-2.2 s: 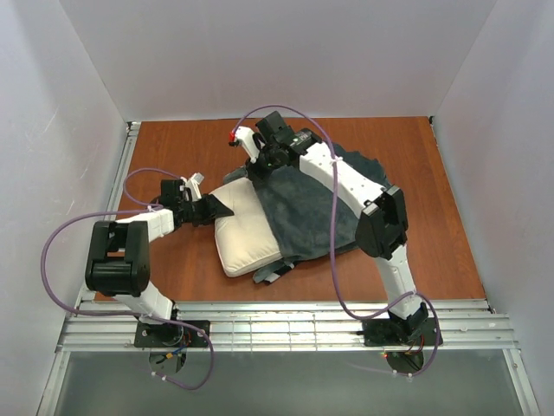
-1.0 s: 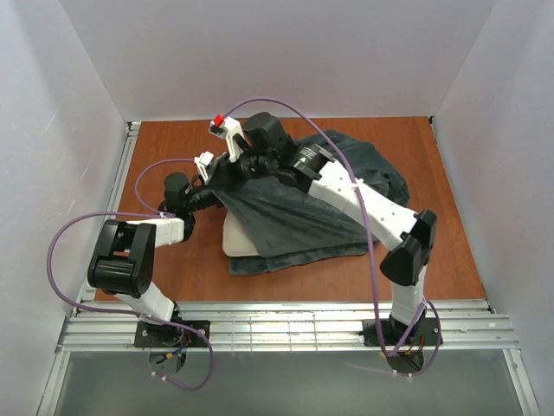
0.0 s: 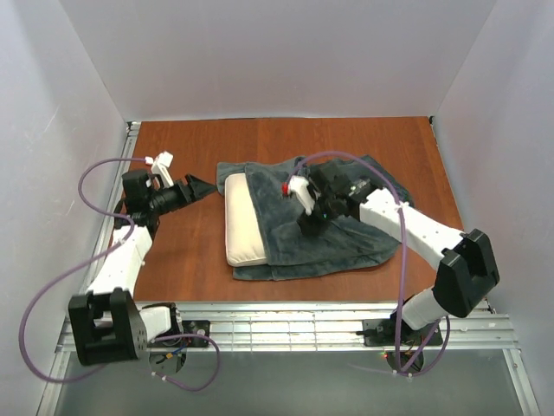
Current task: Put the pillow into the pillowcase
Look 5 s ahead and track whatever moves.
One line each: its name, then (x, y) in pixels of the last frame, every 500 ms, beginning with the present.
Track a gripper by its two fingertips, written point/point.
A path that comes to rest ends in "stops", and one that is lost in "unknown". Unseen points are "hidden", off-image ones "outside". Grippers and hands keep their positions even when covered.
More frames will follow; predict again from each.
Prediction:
cream pillow: (280, 218) (279, 188) (277, 179) (277, 179) (275, 178) (267, 173) (262, 179) (260, 181) (256, 181) (252, 194) (254, 197)
grey and zebra-striped pillowcase: (315, 218) (315, 188) (313, 180) (313, 180) (314, 180) (316, 179) (307, 186) (302, 187) (290, 188) (292, 192) (294, 192)
left gripper: (217, 186)/(216, 190) (254, 232)/(236, 246) (232, 198)/(217, 214) (168, 167)/(159, 188) (182, 183)/(172, 201) (221, 206)/(208, 223) (236, 203)/(228, 218) (227, 197)/(225, 201) (211, 196)/(210, 199) (216, 212)/(215, 218) (218, 218)/(216, 223)
right gripper: (299, 225)/(309, 236) (303, 206)/(312, 213) (283, 186)/(294, 195) (222, 221)/(234, 224) (228, 211)/(240, 215) (235, 178)/(252, 188) (239, 187)/(255, 196) (254, 195)/(268, 204) (251, 190)/(264, 196) (234, 185)/(248, 187) (216, 211)/(230, 213)

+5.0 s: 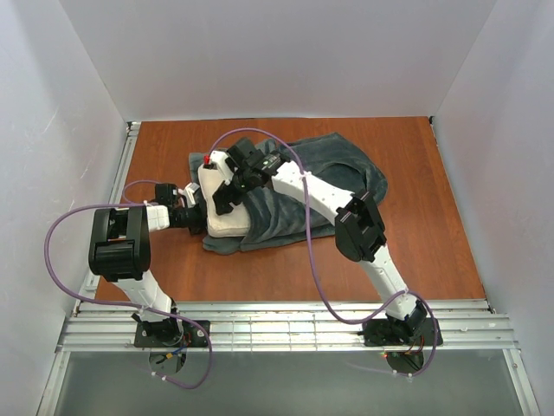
cream pillow: (254, 197) (256, 199) (258, 201) (260, 203) (260, 204) (260, 205) (260, 199) (264, 198) (263, 192) (256, 184) (256, 189)
grey and zebra-striped pillowcase: (294, 192) (294, 193) (294, 195) (294, 196) (294, 198) (294, 198) (296, 194) (300, 191) (300, 186) (296, 180) (296, 182)
left gripper: (218, 218)/(216, 223) (219, 219)/(215, 226) (220, 221)/(214, 230) (217, 222)/(208, 233) (207, 221)/(197, 234) (207, 211)/(198, 224) (212, 203)/(209, 210) (222, 212)/(219, 220) (227, 223)/(224, 232) (220, 221)/(218, 232) (211, 213)/(208, 226)
right gripper: (216, 211)/(230, 213) (225, 195)/(241, 201) (234, 179)/(252, 189) (238, 175)/(257, 187) (232, 190)/(251, 202) (237, 190)/(252, 199) (255, 159)/(263, 163) (267, 146)/(272, 149) (274, 137)/(279, 141) (275, 126)/(279, 130) (273, 126)/(277, 129)

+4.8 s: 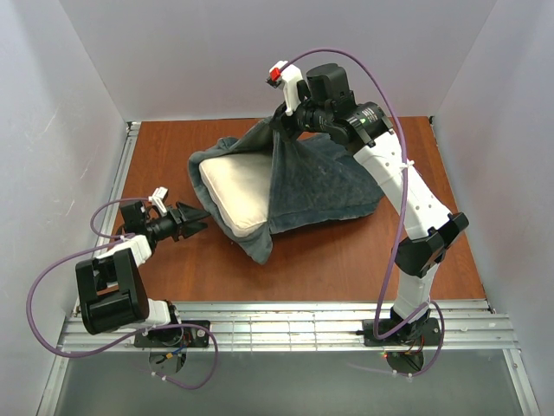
cream pillow: (256, 189) (255, 188) (255, 189) (256, 184) (268, 152) (294, 124) (294, 111) (290, 116) (298, 148) (340, 126) (363, 127)
grey and zebra-striped pillowcase: (296, 182) (295, 182) (295, 183) (296, 181) (297, 163) (289, 135) (295, 137) (295, 142) (299, 161) (344, 151) (381, 139)
left gripper: (210, 213)/(208, 225) (211, 214)/(208, 226) (215, 214)/(213, 223) (219, 202)/(218, 208) (226, 142)/(225, 146) (242, 87)/(240, 91) (236, 70)/(235, 74) (243, 71)/(242, 75) (248, 94)/(246, 98) (281, 92)/(279, 96) (273, 122)/(272, 126)
right gripper: (274, 126)/(278, 129) (272, 126)/(276, 129) (271, 127)/(275, 131) (275, 128)/(279, 132) (307, 119)/(310, 124) (361, 98)/(363, 103) (359, 86)/(361, 92) (339, 79)/(340, 84) (375, 93)/(376, 98) (401, 79)/(403, 86) (395, 109)/(398, 116)

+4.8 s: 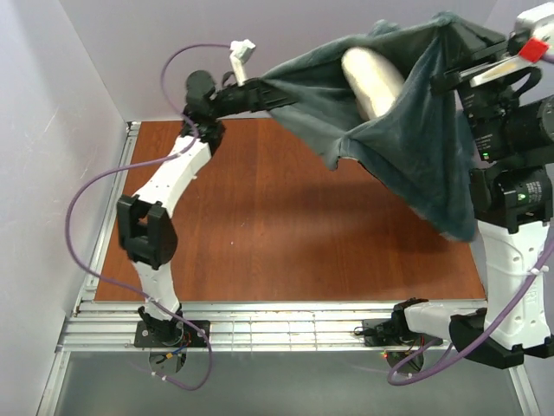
cream pillow: (384, 101) (331, 167) (300, 206) (301, 206) hidden hidden hidden hidden hidden hidden (325, 211)
grey and zebra-striped pillowcase: (398, 118) (356, 170) (330, 201) (329, 201) (329, 201) (325, 200) (320, 198) (321, 197) (323, 194) (331, 197) (337, 200)
left gripper: (297, 99)/(295, 102) (238, 158)/(236, 161) (205, 190)/(204, 194) (220, 184)/(219, 187) (240, 174)/(239, 178) (234, 160)/(233, 164) (215, 164)/(213, 167) (218, 186)/(216, 190) (232, 200)/(230, 204) (267, 202)/(264, 206) (259, 195)/(257, 200)
right gripper: (431, 81)/(433, 89) (341, 151)/(345, 157) (276, 199)/(281, 203) (261, 207)/(271, 213) (278, 207)/(291, 215) (286, 193)/(298, 205) (255, 188)/(270, 202) (247, 200)/(259, 209) (259, 184)/(264, 187) (269, 192)/(274, 195) (280, 197)/(285, 200)

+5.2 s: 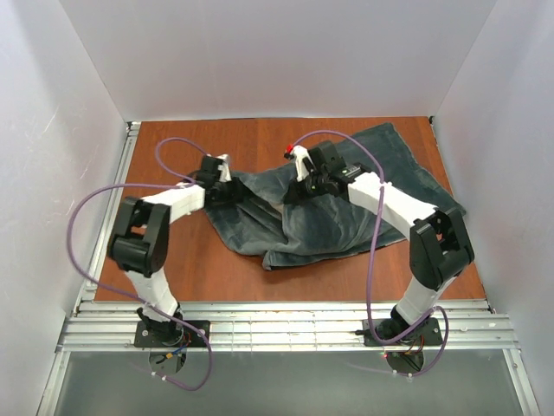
cream pillow: (325, 211) (320, 214) hidden hidden hidden hidden hidden hidden hidden (312, 211) (312, 211)
left gripper: (254, 193)/(251, 198) (229, 188)/(228, 192) (261, 192)/(259, 197) (250, 190)/(249, 195) (247, 218)/(245, 225) (250, 229)/(246, 235) (260, 231)/(257, 235) (260, 224)/(258, 227) (250, 213)/(247, 216) (240, 202)/(237, 205) (243, 204)/(240, 208)
right gripper: (284, 200)/(289, 203) (277, 210)/(282, 213) (266, 192)/(272, 196) (283, 204)/(297, 207) (277, 217)/(285, 230) (278, 216)/(284, 231) (278, 209)/(282, 223) (281, 210)/(286, 222) (287, 216)/(296, 225) (293, 223)/(306, 228) (271, 217)/(284, 221)

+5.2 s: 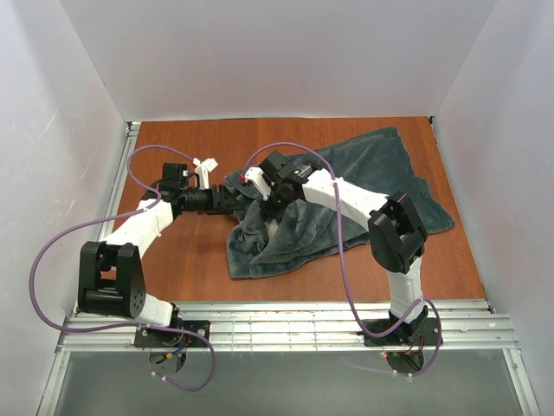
grey and zebra-striped pillowcase: (338, 203) (338, 203) (342, 202) (345, 204) (340, 204) (333, 201) (326, 198) (318, 194) (312, 195) (301, 203) (291, 210)
left gripper: (244, 205)/(241, 209) (268, 221)/(266, 226) (282, 210)/(280, 215) (240, 189)/(232, 197) (218, 202)/(205, 210) (235, 247)/(221, 252) (232, 249)/(222, 254) (214, 224)/(209, 228) (213, 210)/(209, 213) (206, 179)/(203, 183) (198, 148)/(196, 153)
right gripper: (262, 214)/(274, 218) (278, 194)/(283, 197) (286, 180)/(290, 183) (262, 195)/(268, 197) (294, 209)/(303, 215) (370, 216)/(380, 227) (412, 225)/(419, 233) (415, 224)/(420, 229) (415, 204)/(420, 208) (414, 171)/(419, 175) (413, 138)/(419, 143)

